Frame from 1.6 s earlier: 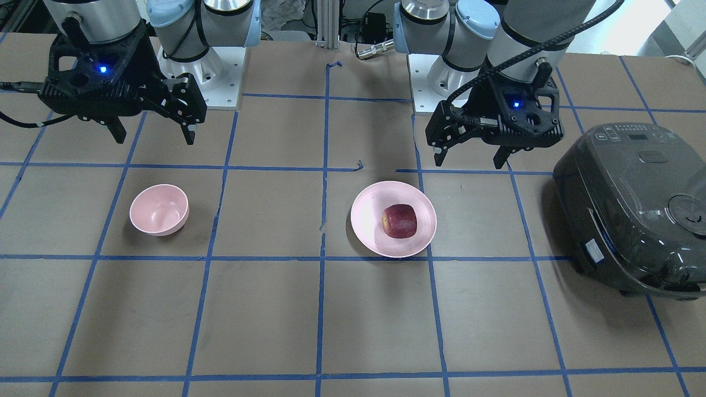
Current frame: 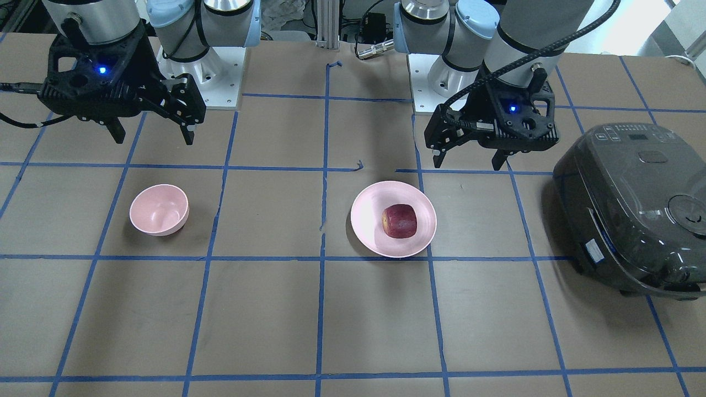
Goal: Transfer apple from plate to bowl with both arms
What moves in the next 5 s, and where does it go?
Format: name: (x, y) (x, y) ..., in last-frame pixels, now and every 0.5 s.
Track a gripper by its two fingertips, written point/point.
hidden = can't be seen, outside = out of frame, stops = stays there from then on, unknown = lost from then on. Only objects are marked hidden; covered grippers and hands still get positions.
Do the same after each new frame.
red apple: (399, 221) (399, 221) (399, 221) (399, 221) (399, 221) (399, 224) (398, 230) (378, 230) (359, 229) (340, 225) (322, 219)
small pink bowl: (159, 210) (159, 210) (159, 210) (159, 210) (159, 210) (159, 210) (162, 211) (204, 216) (246, 221) (268, 222) (271, 222)
robot's left gripper: (493, 167)/(439, 166) (472, 197)/(422, 196) (437, 215)/(396, 214) (426, 224)/(388, 224) (422, 227)/(388, 227) (419, 232)/(390, 232) (414, 237)/(384, 237) (407, 239)/(376, 239) (385, 242)/(353, 241) (355, 230)/(323, 229) (336, 223)/(304, 222)
robot's right gripper: (189, 141)/(126, 139) (165, 145)/(100, 144) (69, 146)/(2, 147) (105, 179)/(52, 181) (155, 209)/(113, 211) (158, 212)/(124, 213) (141, 215)/(138, 215) (154, 224)/(152, 224) (220, 226)/(218, 225) (254, 216)/(252, 216) (258, 217)/(238, 214)

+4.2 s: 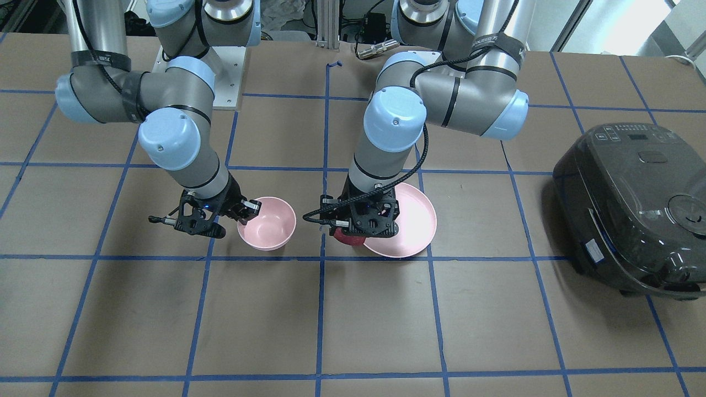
red apple: (350, 228) (331, 222) (313, 216) (298, 217) (279, 217) (278, 220) stops
robot's left gripper: (367, 236)/(335, 235) (347, 226)/(314, 224) (329, 222)/(297, 222) (317, 220)/(285, 224) (298, 218)/(267, 223) (293, 219)/(262, 225) (297, 216)/(255, 223) (354, 203)/(308, 205) (465, 177)/(414, 177) (511, 166)/(457, 168) (512, 165)/(459, 168)
robot's right gripper: (244, 220)/(242, 220) (255, 215)/(252, 215) (243, 221)/(208, 215) (203, 212)/(159, 205) (180, 159)/(124, 152) (165, 120)/(102, 111) (191, 135)/(130, 127) (199, 145)/(139, 139) (199, 154)/(138, 148) stops

